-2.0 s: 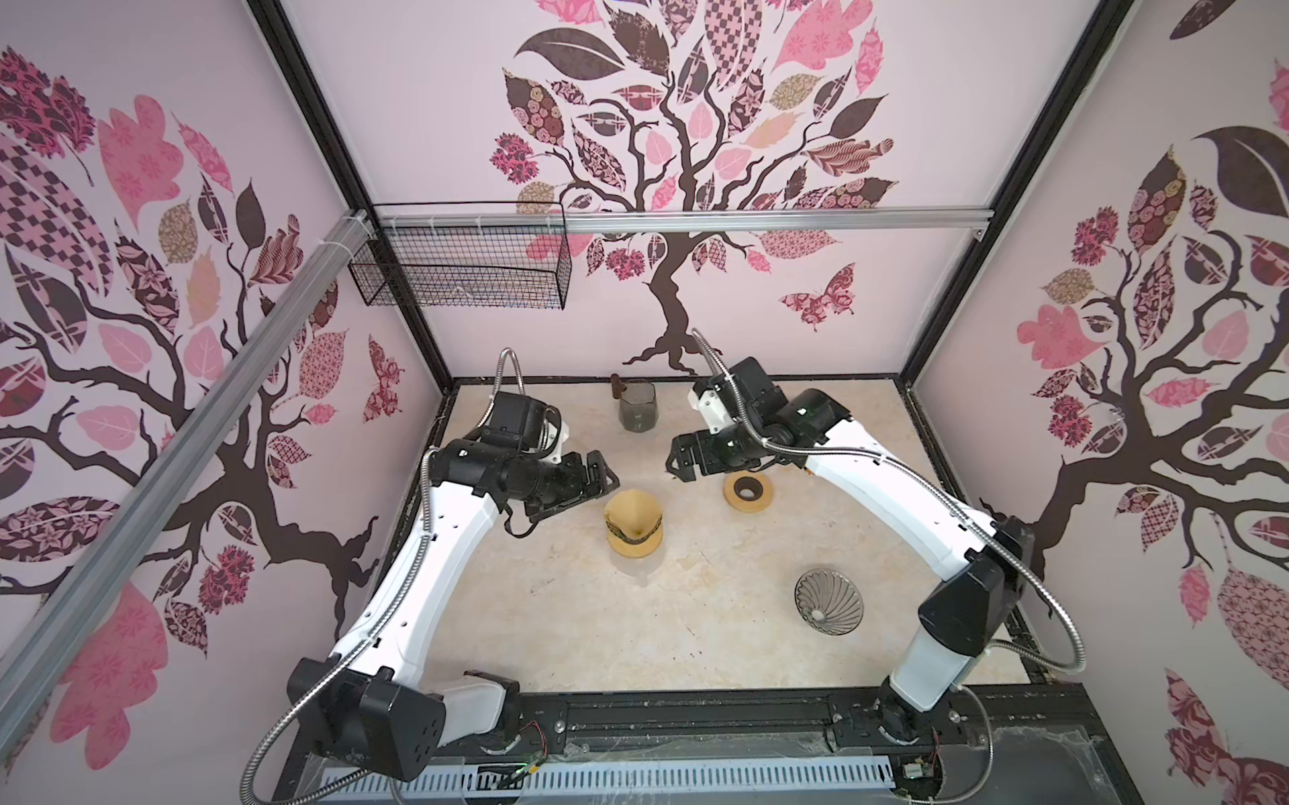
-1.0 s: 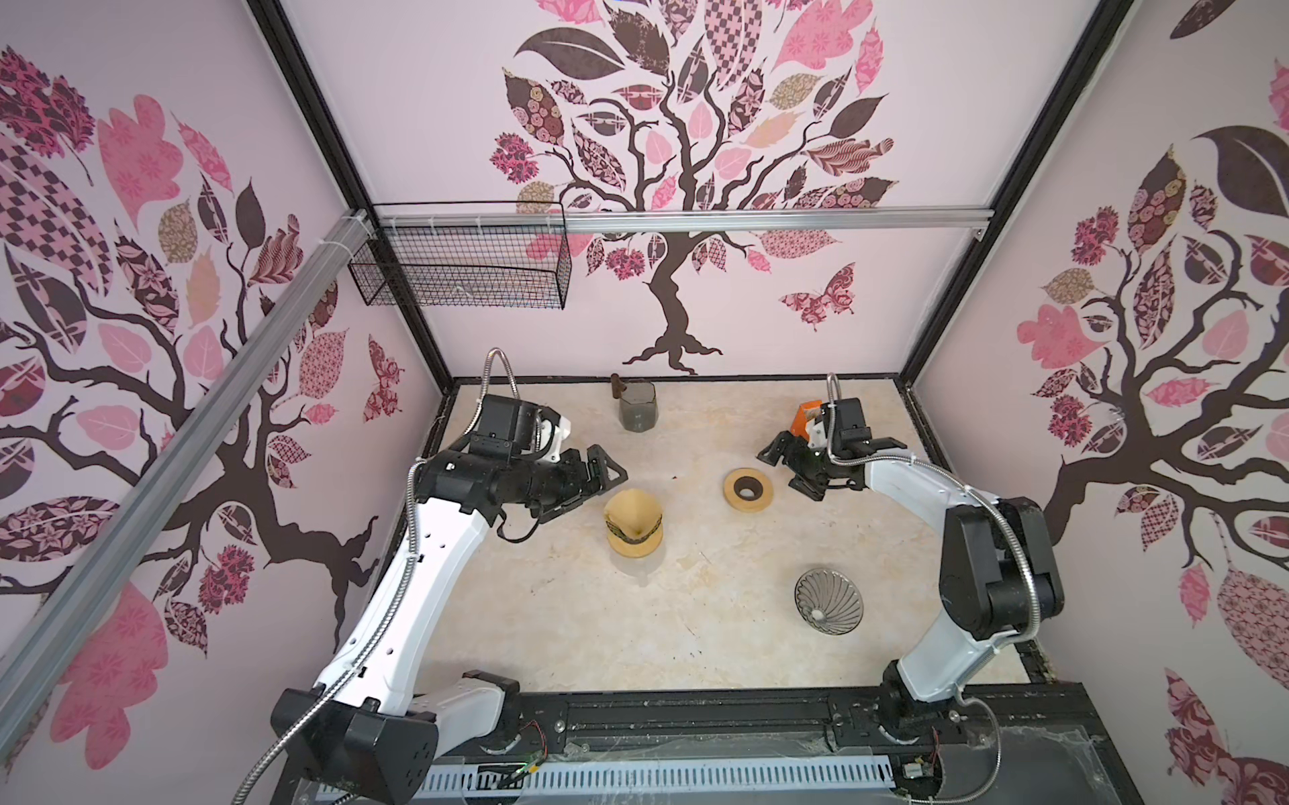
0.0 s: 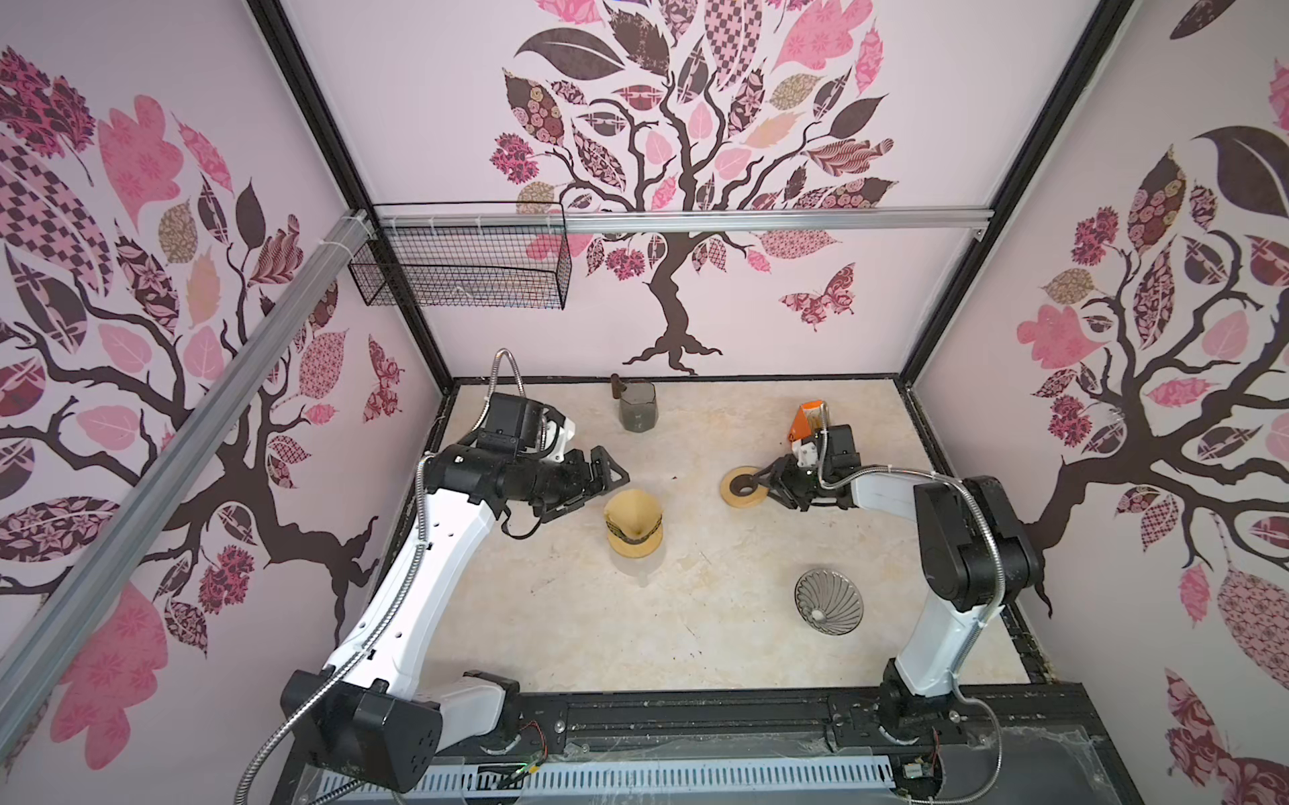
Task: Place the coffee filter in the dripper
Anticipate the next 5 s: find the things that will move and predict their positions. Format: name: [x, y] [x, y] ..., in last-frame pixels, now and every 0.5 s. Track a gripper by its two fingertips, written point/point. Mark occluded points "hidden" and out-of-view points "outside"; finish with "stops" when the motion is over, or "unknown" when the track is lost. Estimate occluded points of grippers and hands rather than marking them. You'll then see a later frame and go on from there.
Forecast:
wooden ring holder: [743, 487] [743, 484] [740, 475] [726, 438] [679, 374] [648, 370] [638, 372] [636, 378] stops
right gripper: [745, 481]/[767, 493] [742, 480]/[760, 488] [738, 471]/[756, 479] [724, 434]/[744, 442] [681, 372]/[699, 378] [652, 368]/[671, 376] [642, 370]/[661, 380] [640, 376]/[657, 387] [638, 381]/[655, 393] stops

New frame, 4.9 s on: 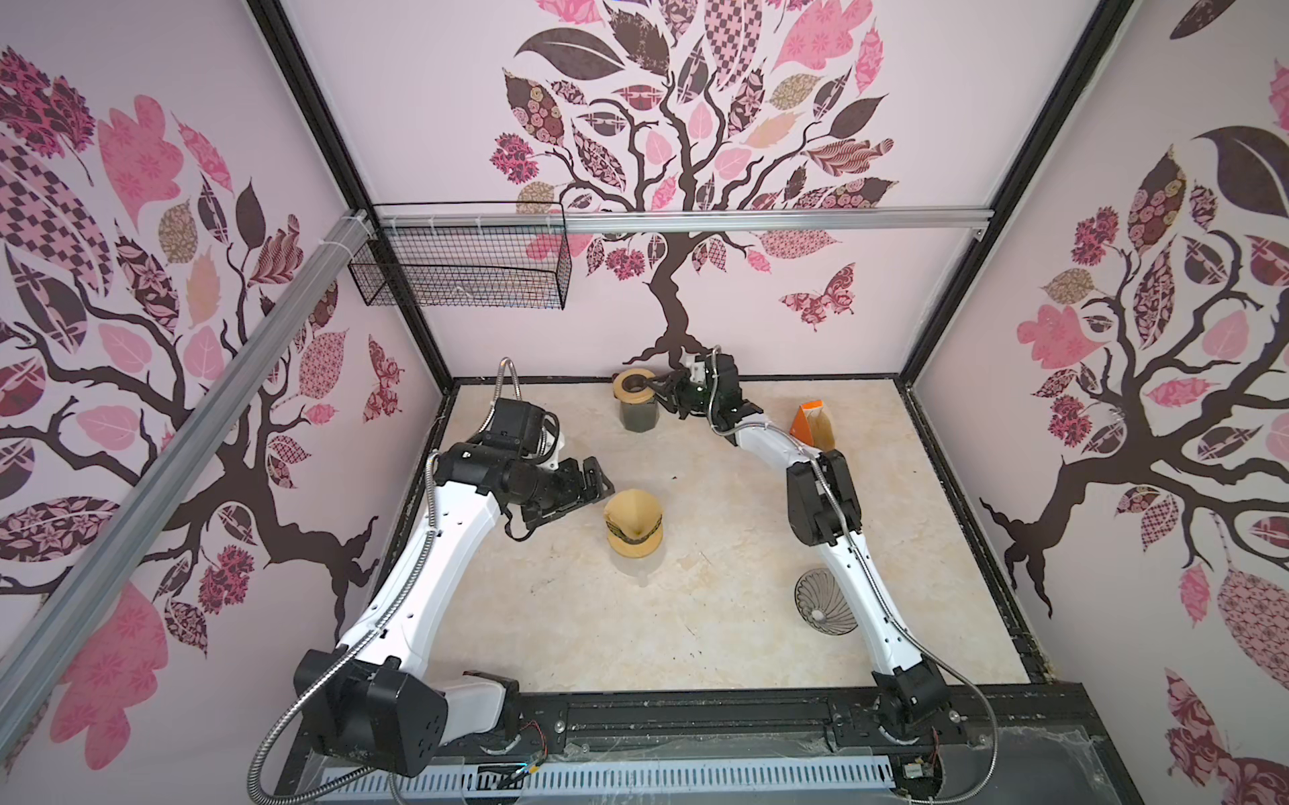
wooden ring holder: [634, 384] [634, 386] [634, 386] [634, 386] [634, 386] [634, 386] [634, 386] [635, 386] [637, 386] [643, 387] [661, 394]
left gripper: [614, 489]/[604, 479] [614, 488]/[604, 479] [615, 487]/[605, 479] [619, 484]/[608, 476] [619, 456]/[586, 481] [593, 412]/[569, 452] [597, 381]/[584, 420] [617, 372]/[607, 407] [627, 370]/[615, 408] [636, 368]/[624, 409] [657, 372]/[643, 413]
right gripper: [642, 382]/[657, 398] [653, 379]/[663, 397] [668, 374]/[674, 395] [696, 362]/[708, 385] [740, 395]/[764, 421] [757, 432]/[785, 453] [767, 437]/[793, 455] [765, 437]/[789, 455] [761, 443]/[787, 459] [758, 448]/[784, 462] [756, 453]/[782, 466]

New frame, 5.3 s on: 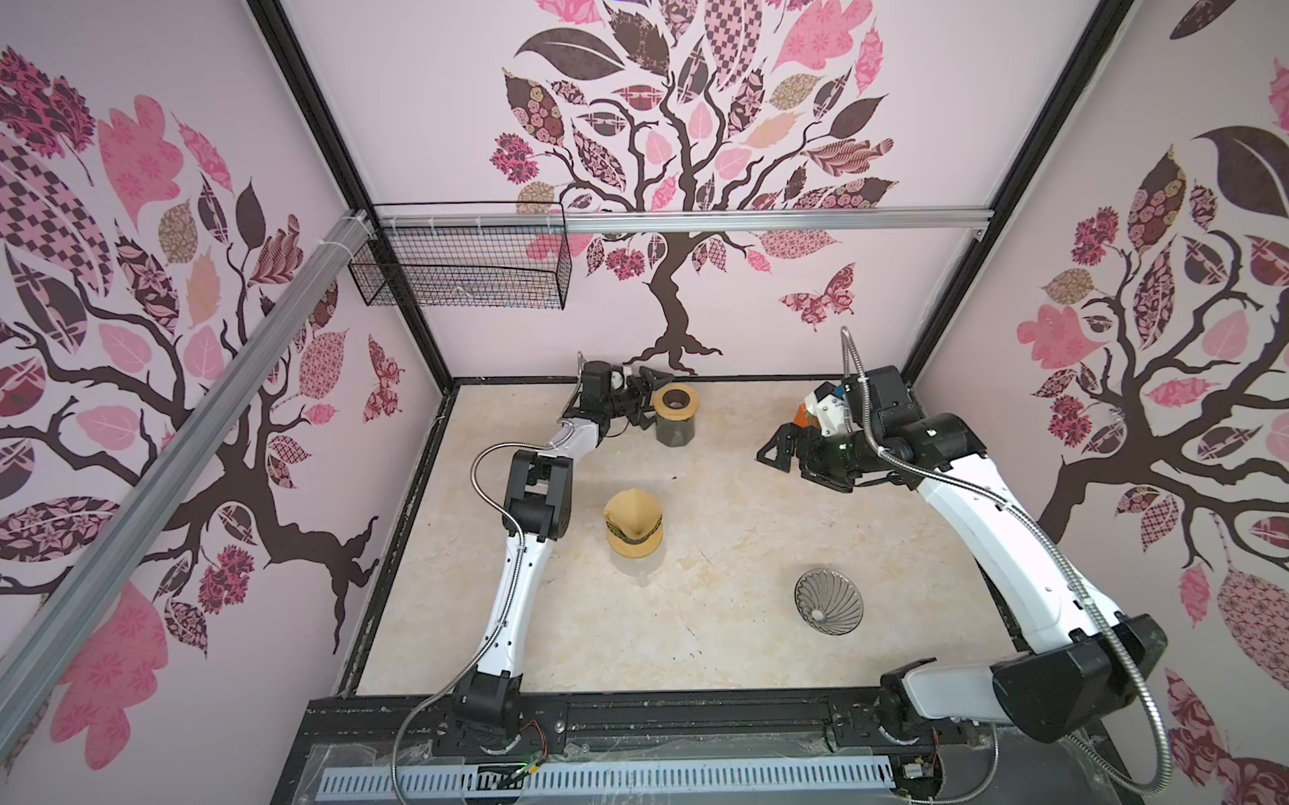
wooden ring holder: [675, 400] [700, 417] [723, 434] [735, 445] stops
grey glass carafe: [675, 421] [697, 437] [720, 454] [733, 465] stops
left gripper: [673, 376]/[657, 417] [698, 390]/[679, 428] [723, 404]/[700, 441] [722, 402]/[701, 440] [687, 386]/[671, 421] [677, 399]/[658, 424] [697, 431]/[683, 436] [711, 453]/[699, 445] [710, 452]/[698, 444] [707, 450]/[696, 442] [697, 443]/[686, 438]
right gripper: [755, 457]/[781, 469] [759, 466]/[785, 479] [765, 473]/[791, 487] [774, 475]/[800, 492] [794, 493]/[814, 508] [816, 533]/[833, 545] [828, 567]/[846, 579] [836, 592]/[854, 604] [837, 600]/[851, 611] [833, 604]/[844, 613] [829, 595]/[838, 603]

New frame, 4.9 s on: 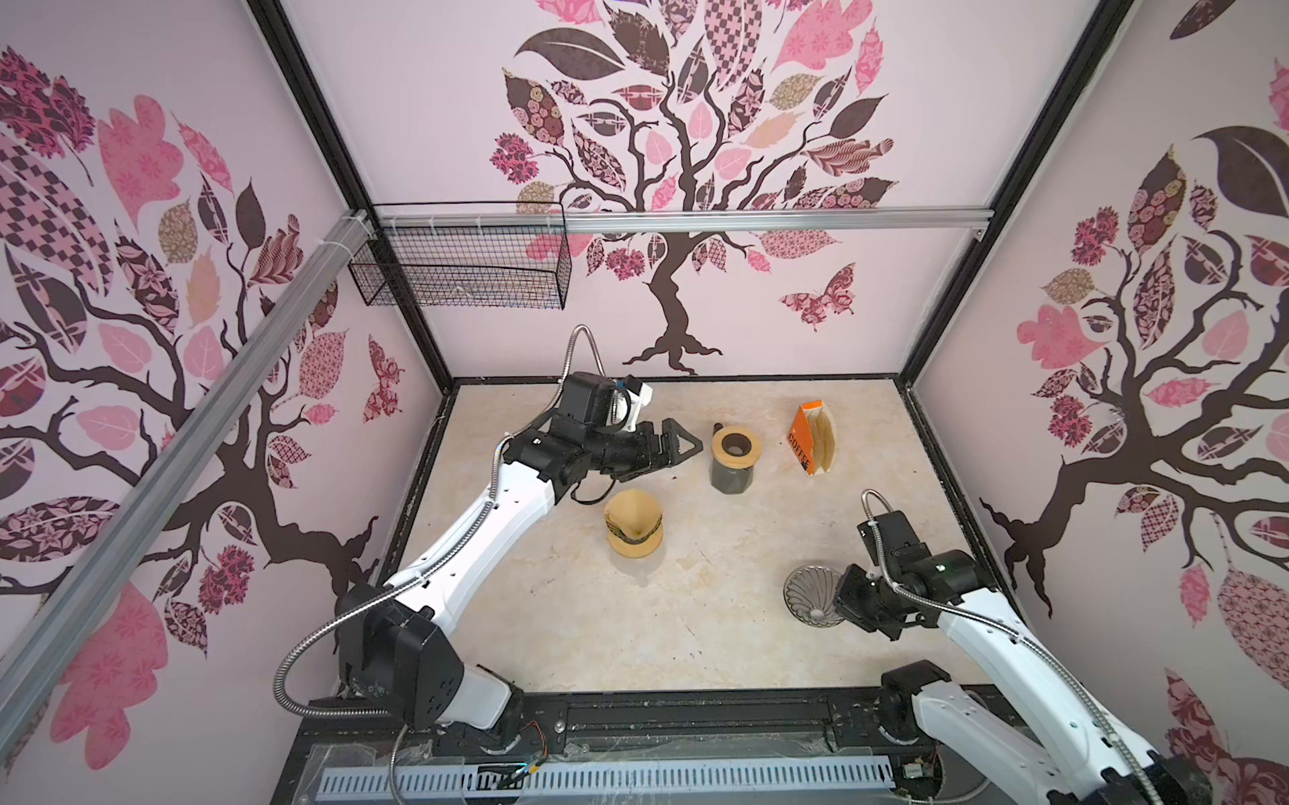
ribbed glass dripper: [816, 594] [802, 553] [787, 477] [763, 400] [744, 410] [739, 418] [737, 424] [736, 429] [733, 435] [731, 438] [731, 454]
left gripper: [703, 447]/[693, 441] [673, 427]/[661, 425] [667, 433]/[652, 429] [657, 443]/[644, 437] [653, 435]/[643, 429] [652, 431]/[642, 425] [649, 431]/[639, 425] [648, 432]/[638, 425] [648, 435]/[638, 427] [651, 437]/[641, 429] [662, 448]/[654, 438]
right gripper: [832, 604]/[840, 612] [820, 561]/[828, 570] [804, 487]/[812, 495] [779, 411]/[787, 417] [761, 418]/[769, 424] [755, 424]/[764, 430] [753, 428]/[761, 434] [752, 433]/[760, 438] [749, 439]/[757, 443] [749, 442]/[757, 448] [749, 460]/[757, 464]

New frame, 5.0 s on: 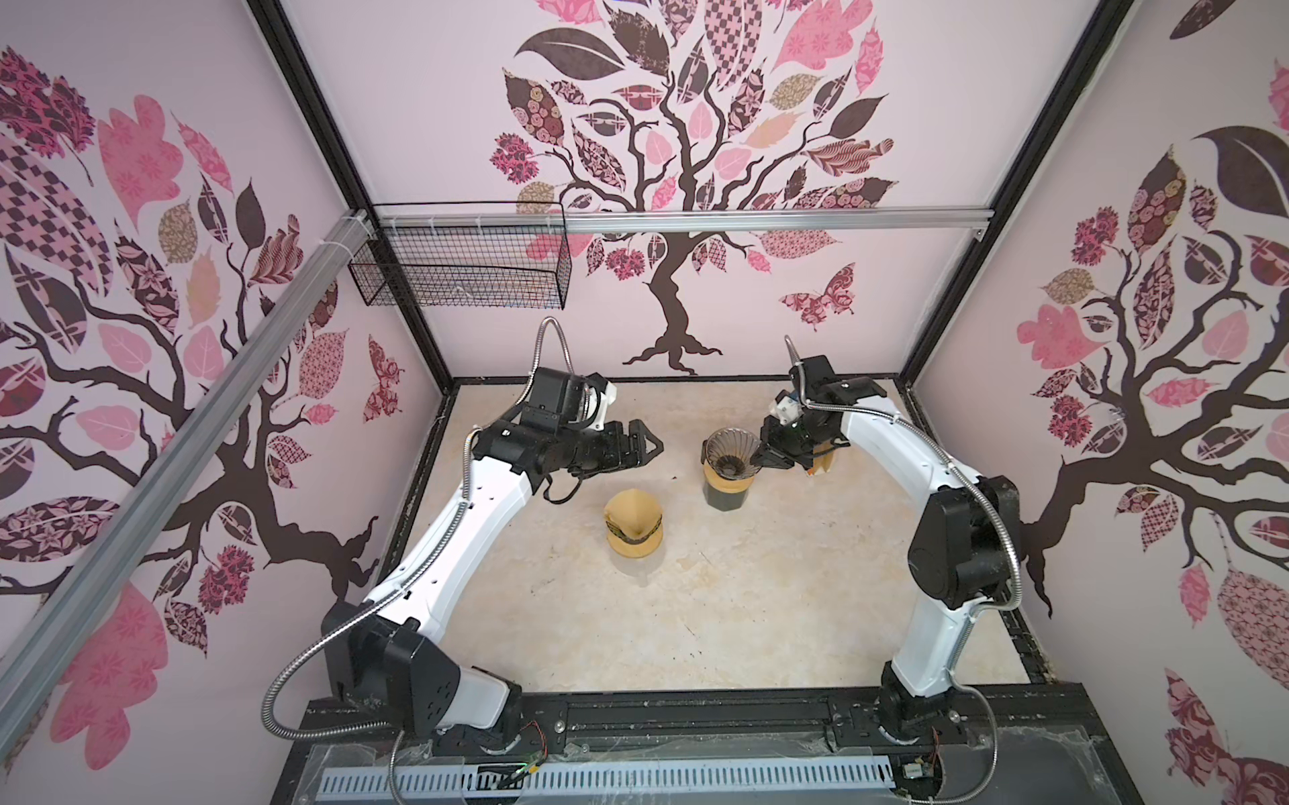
grey glass carafe: [725, 483] [719, 494] [708, 503] stops
ribbed glass dripper: [731, 455] [724, 465] stops
left gripper: [663, 449]/[655, 439] [689, 452]/[683, 442] [696, 457]/[691, 447] stops

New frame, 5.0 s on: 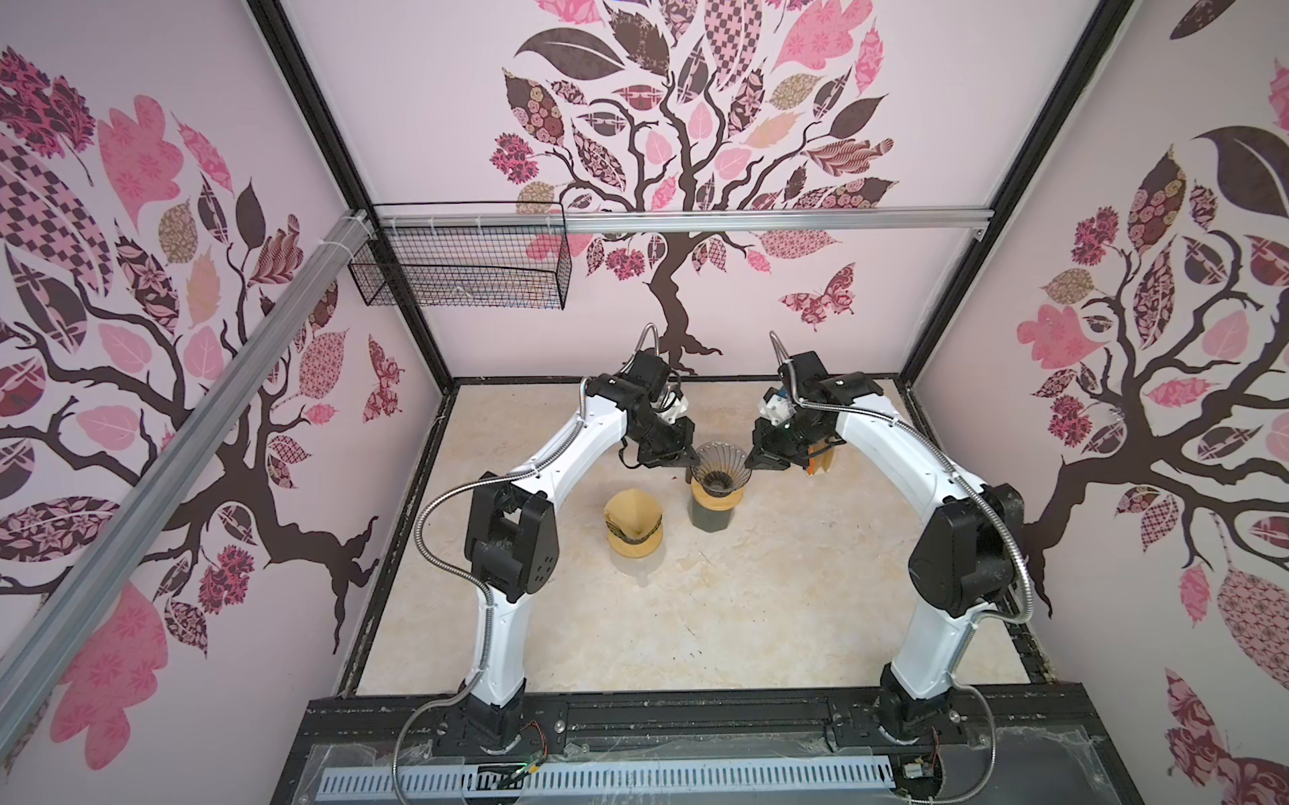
left gripper: [701, 461]/[697, 455] [699, 461]/[695, 455] [699, 463]/[695, 457] [699, 465]/[695, 459] [699, 465]/[695, 459] [697, 465]/[693, 459] [697, 464]/[693, 458] [695, 458]/[691, 452] [682, 444]/[678, 438] [660, 431]/[653, 422] [651, 445]/[642, 435]
right gripper: [743, 465]/[751, 469] [741, 465]/[749, 469] [741, 465]/[749, 471] [742, 467]/[750, 473] [743, 467]/[751, 473] [741, 467]/[749, 473] [739, 469]/[747, 473] [739, 469]/[747, 473] [740, 455]/[748, 461] [750, 426]/[760, 432] [779, 402]/[787, 411]

